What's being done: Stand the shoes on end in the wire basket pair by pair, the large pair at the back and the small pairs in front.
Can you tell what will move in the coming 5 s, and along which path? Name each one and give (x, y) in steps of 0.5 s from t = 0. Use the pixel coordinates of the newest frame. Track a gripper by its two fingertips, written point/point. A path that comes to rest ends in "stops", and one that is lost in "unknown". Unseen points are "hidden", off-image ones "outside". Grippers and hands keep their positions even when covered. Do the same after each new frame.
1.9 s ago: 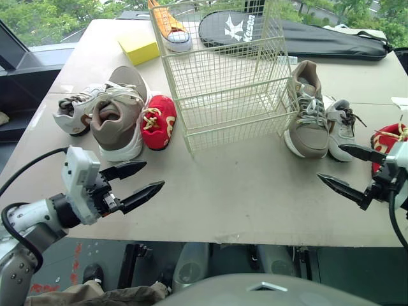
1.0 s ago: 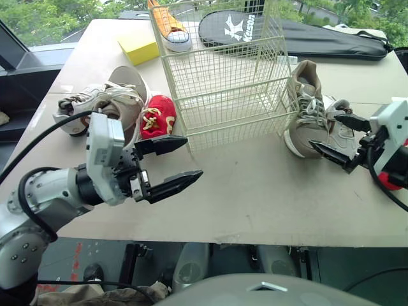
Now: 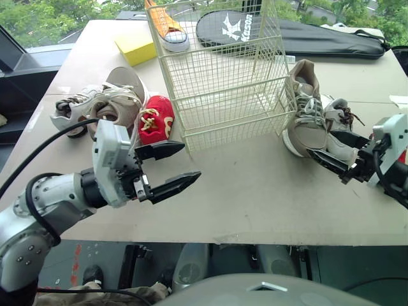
large beige sneaker: (119, 113) (119, 113) (119, 113) (117, 111) (97, 73) (98, 19) (166, 10) (224, 5) (242, 9) (244, 7) (272, 56)
left gripper: (185, 145)/(201, 173) (156, 135)/(171, 156) (127, 126)/(141, 139) (103, 119)/(115, 127) (73, 88)/(84, 93) (65, 35)/(77, 38) (122, 16)/(135, 17) (171, 0)/(186, 3) (187, 1)/(204, 9) (193, 0)/(210, 5) (195, 24)/(205, 41)
right gripper: (329, 131)/(306, 149) (312, 132)/(294, 161) (295, 132)/(282, 173) (286, 131)/(276, 178) (285, 110)/(272, 152) (284, 65)/(267, 96) (287, 29)/(271, 43) (291, 0)/(275, 0) (295, 0)/(279, 0) (296, 0)/(280, 0) outside

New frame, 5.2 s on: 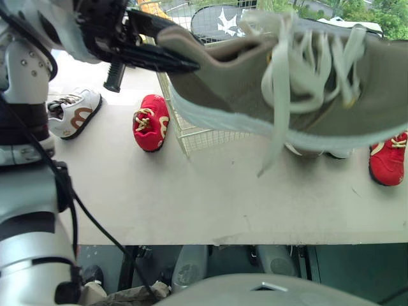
large beige sneaker: (290, 89) (271, 124) (297, 158) (295, 145) (295, 153) (293, 145) (279, 60) (255, 6) hidden (164, 0) (173, 0)
left gripper: (194, 40)/(200, 66) (219, 80)/(210, 97) (250, 107)/(237, 122) (256, 104)/(242, 117) (260, 84)/(242, 111) (250, 55)/(233, 95) (188, 55)/(197, 74) (156, 88)/(173, 99) (118, 89)/(137, 99) (93, 79)/(117, 88) (87, 75)/(112, 85)
right gripper: outside (382, 72)/(388, 99) (306, 103)/(324, 128) (303, 115)/(317, 137) (309, 124)/(318, 143) (316, 119)/(317, 130) (309, 51)/(308, 60) (284, 0)/(277, 0) outside (188, 0)/(182, 0) (196, 0)/(189, 0)

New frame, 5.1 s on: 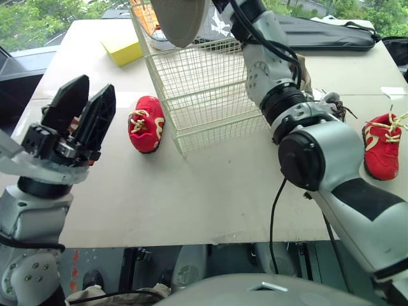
large beige sneaker: (175, 0) (175, 0) (165, 5) (164, 16) (171, 26) (171, 33) (171, 40) (177, 41) stops
cream wire basket: (222, 75) (222, 75) (208, 74) (202, 78) (204, 79) (208, 77) (213, 75) (219, 75) stops
left gripper: (87, 75)/(112, 85) (84, 73)/(110, 83) (88, 77)/(114, 87) (88, 80)/(115, 89) (90, 83)/(115, 92) (107, 88)/(129, 97) (138, 94)/(157, 104) (186, 102)/(202, 118) (206, 120)/(219, 139) (210, 119)/(222, 138) (211, 119)/(222, 136)
right gripper: (198, 0)/(191, 0) (198, 0)/(191, 0) (190, 0)/(184, 3) (189, 4)/(183, 11) (193, 7)/(188, 16) (214, 7)/(204, 21) (256, 16)/(237, 38) (323, 70)/(298, 90) (326, 126)/(303, 138) (321, 134)/(309, 138) (313, 137)/(307, 139)

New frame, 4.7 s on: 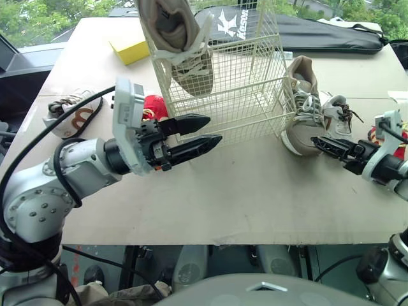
large beige sneaker: (304, 108) (304, 108) (304, 108) (298, 105) (295, 110) (297, 129) (297, 142) (296, 144) stops
cream wire basket: (219, 75) (219, 75) (219, 75) (214, 75) (211, 78) (209, 84) (215, 85) stops
left gripper: (211, 119)/(222, 137) (210, 119)/(222, 135) (211, 121)/(223, 138) (211, 123)/(223, 140) (208, 125)/(221, 141) (214, 127)/(225, 145) (216, 126)/(226, 144) (216, 128)/(227, 147) (212, 141)/(221, 162) (213, 169)/(216, 198) (213, 167)/(216, 197)
right gripper: (319, 137)/(311, 138) (310, 138)/(303, 140) (317, 147)/(311, 149) (310, 139)/(306, 142) (313, 148)/(309, 150) (323, 165)/(319, 168) (320, 181)/(316, 183) (323, 163)/(317, 166) (302, 155)/(299, 159) stops

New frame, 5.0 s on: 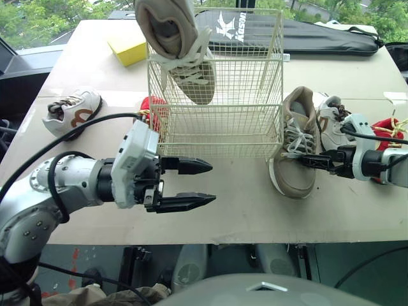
large beige sneaker: (293, 143) (298, 138) (337, 115) (342, 12) (264, 0) (257, 15) (257, 28) (257, 37) (256, 41) stops
left gripper: (213, 167)/(216, 197) (214, 164)/(219, 192) (219, 152)/(224, 178) (211, 112)/(220, 131) (182, 93)/(198, 111) (176, 90)/(193, 107) (172, 88)/(189, 105) (170, 90)/(187, 105) (135, 85)/(150, 93) (111, 133)/(131, 136) (140, 136)/(160, 140)
right gripper: (301, 156)/(298, 160) (298, 150)/(295, 154) (339, 131)/(335, 136) outside outside outside (285, 20)/(270, 33) (298, 30)/(274, 54) (314, 49)/(291, 87) (298, 109)/(285, 157) (300, 124)/(287, 172)

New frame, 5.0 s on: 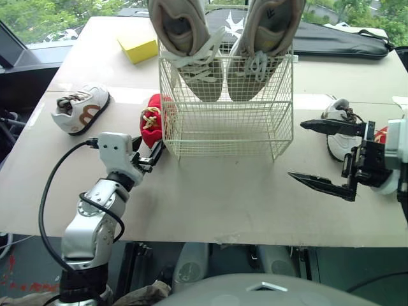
small red shoe: (151, 123) (147, 115) (119, 53) (165, 29) (228, 65) (262, 110) (284, 134) (270, 109) (215, 41) (153, 22) (163, 52)
left gripper: (142, 136)/(162, 140) (138, 129)/(149, 132) (93, 62)/(102, 70) (112, 17)/(121, 30) (176, 39)/(178, 53) (230, 79)/(222, 91) (264, 99)/(250, 111) (210, 52)/(201, 84) (135, 84)/(140, 106) (85, 142)/(105, 163) (84, 124)/(107, 147)
right gripper: (300, 124)/(288, 173) (303, 122)/(288, 172) (309, 104)/(294, 153) (327, 81)/(318, 125) (324, 84)/(321, 120) (301, 103)/(304, 129) (293, 117)/(295, 134) (287, 108)/(286, 121) (239, 36)/(233, 50) (175, 11)/(166, 22) (185, 56)/(178, 66)

